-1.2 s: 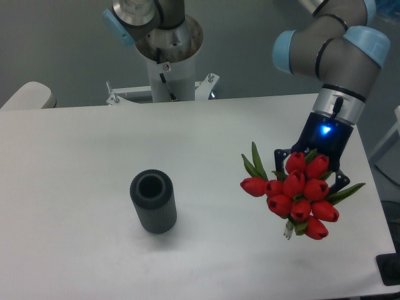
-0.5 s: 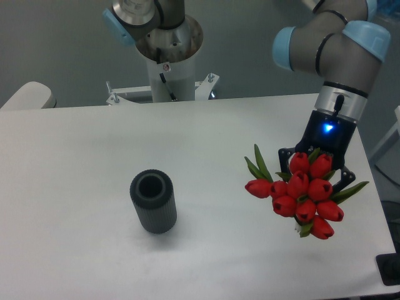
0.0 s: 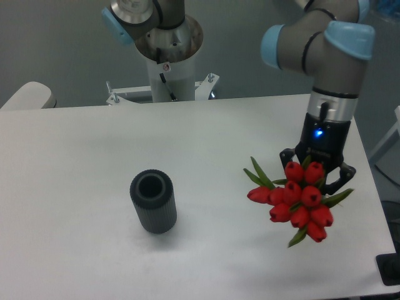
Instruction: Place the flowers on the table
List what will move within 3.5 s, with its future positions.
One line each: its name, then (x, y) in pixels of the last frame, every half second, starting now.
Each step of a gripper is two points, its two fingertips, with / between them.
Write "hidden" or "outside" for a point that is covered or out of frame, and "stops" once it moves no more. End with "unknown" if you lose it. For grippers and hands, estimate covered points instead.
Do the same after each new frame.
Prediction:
red tulip bouquet: (299, 199) (274, 200) (260, 203) (256, 209) (254, 212) stops
gripper: (316, 209)/(301, 204) (284, 206)/(272, 199) (277, 190)/(267, 184) (268, 195)/(258, 189) (281, 200)/(251, 185) (293, 218)/(258, 202) (314, 226)/(273, 206) (335, 217)/(297, 194)

